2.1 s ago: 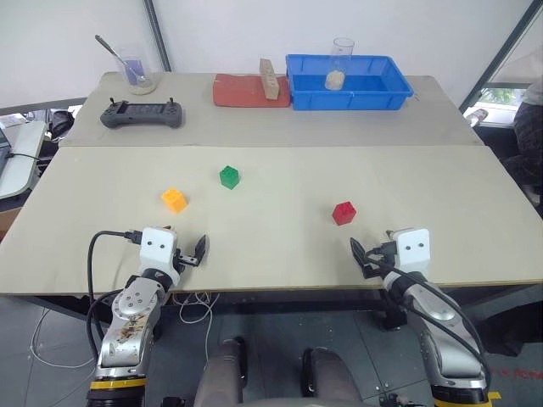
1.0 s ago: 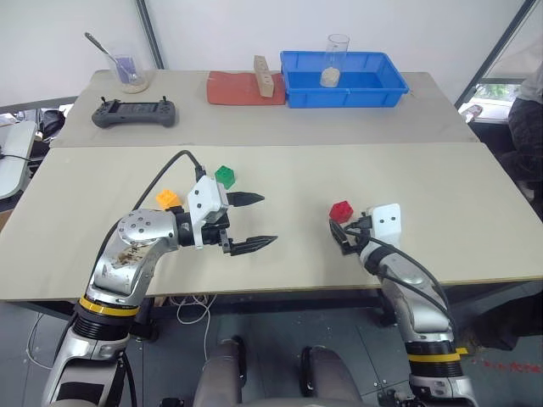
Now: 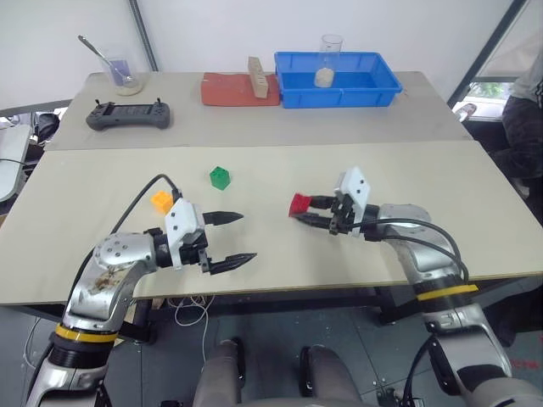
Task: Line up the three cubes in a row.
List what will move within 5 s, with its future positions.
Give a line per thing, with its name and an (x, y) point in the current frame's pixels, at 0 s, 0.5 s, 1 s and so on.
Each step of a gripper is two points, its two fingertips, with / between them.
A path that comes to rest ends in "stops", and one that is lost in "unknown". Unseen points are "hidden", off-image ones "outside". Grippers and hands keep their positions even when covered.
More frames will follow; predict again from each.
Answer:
red cube: (300, 205) (288, 245) (315, 244) (322, 247) (328, 250) (329, 250) stops
green cube: (220, 178) (224, 177) (224, 177) (227, 177) (227, 177) (228, 177) (235, 175) (237, 175) (244, 179) (262, 226) (279, 251)
yellow cube: (163, 202) (169, 201) (167, 201) (171, 201) (171, 201) (172, 200) (180, 197) stops
left gripper: (244, 216)/(257, 254) (236, 251)/(250, 293) (234, 248)/(249, 292) (240, 252)/(255, 294) (240, 246)/(258, 286) (225, 213)/(253, 235) (219, 187)/(252, 192) (223, 174)/(249, 176) (235, 176)/(252, 180) (258, 219)/(268, 233) (278, 242)/(284, 261)
right gripper: (291, 215)/(303, 199) (283, 255)/(288, 235) (311, 254)/(316, 234) (318, 260)/(322, 237) (325, 266)/(327, 232) (319, 241)/(326, 208) (294, 213)/(317, 187) (294, 204)/(323, 180) (298, 206)/(327, 180) (311, 242)/(330, 207) (324, 268)/(338, 229)

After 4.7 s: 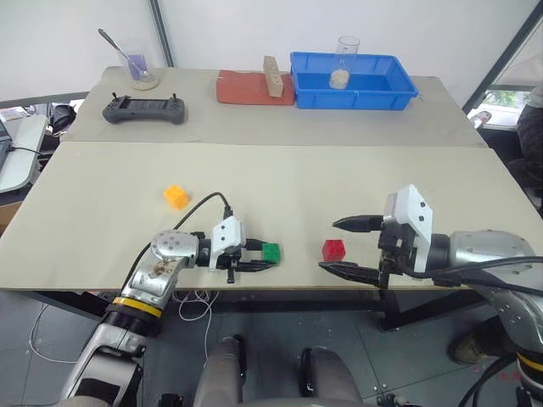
green cube: (271, 254) (285, 249) (294, 251) (304, 252) stops
yellow cube: (176, 198) (176, 198) (176, 198) (176, 198) (173, 199) (174, 198) (177, 197) (184, 197) (234, 229) (271, 250) (274, 249)
left gripper: (269, 244)/(275, 265) (283, 241)/(289, 259) (293, 242)/(299, 261) (303, 242)/(309, 262) (256, 217)/(271, 243) (186, 201)/(215, 215) (159, 197)/(188, 203) (174, 195)/(196, 202) (229, 224)/(240, 238) (268, 241)/(274, 260) (269, 236)/(273, 262)
right gripper: (318, 264)/(332, 224) (327, 270)/(343, 232) (326, 268)/(342, 229) (325, 265)/(341, 226) (315, 248)/(331, 211) (300, 233)/(317, 197) (296, 232)/(312, 196) (301, 233)/(318, 198) (308, 245)/(323, 207) (315, 261)/(329, 220) (321, 262)/(336, 223)

